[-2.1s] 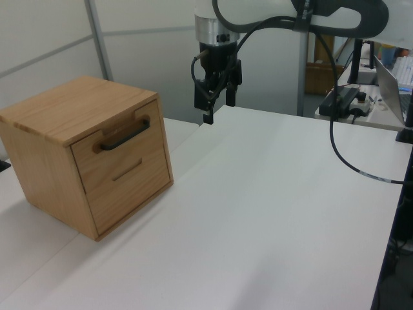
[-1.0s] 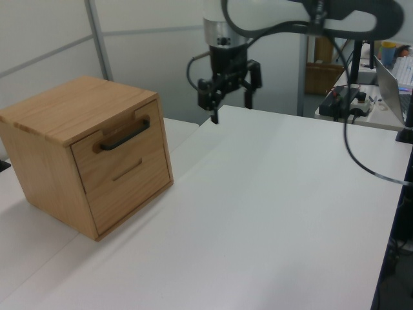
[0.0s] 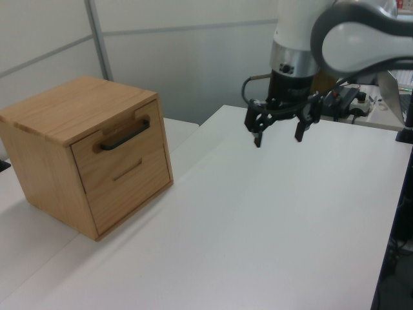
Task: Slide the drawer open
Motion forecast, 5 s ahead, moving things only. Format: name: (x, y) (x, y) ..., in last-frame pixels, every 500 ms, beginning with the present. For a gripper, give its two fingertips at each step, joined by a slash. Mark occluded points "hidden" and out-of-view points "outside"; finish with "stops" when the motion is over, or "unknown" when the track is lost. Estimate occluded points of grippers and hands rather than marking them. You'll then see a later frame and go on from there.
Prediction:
wooden drawer with black handle: (106, 140) (106, 140) (106, 140) (106, 140) (106, 140) (106, 140) (106, 140) (107, 141) (115, 144) (130, 150) (145, 155)
gripper: (298, 139)/(260, 144) (266, 155)/(230, 142) (212, 157)/(183, 136) (167, 149)/(144, 126) (150, 147)/(129, 125) (145, 149)/(128, 132) (136, 140)/(128, 133) (134, 138)/(129, 134) (145, 140)/(139, 136) (174, 153)/(167, 150) (191, 157)/(184, 155)

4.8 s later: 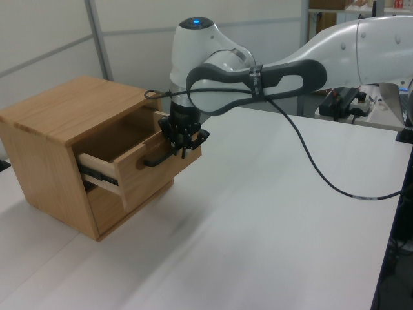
wooden drawer with black handle: (140, 154) (153, 158) (151, 158) (145, 156) stops
gripper: (184, 156)/(177, 153) (202, 157)/(196, 156) (209, 159)/(195, 155) (210, 139)/(179, 129) (212, 116)/(178, 106) (229, 107)/(192, 107) (239, 118)/(209, 132) (237, 116)/(216, 134) (237, 116)/(216, 134) (238, 113)/(221, 131) (238, 113)/(221, 132)

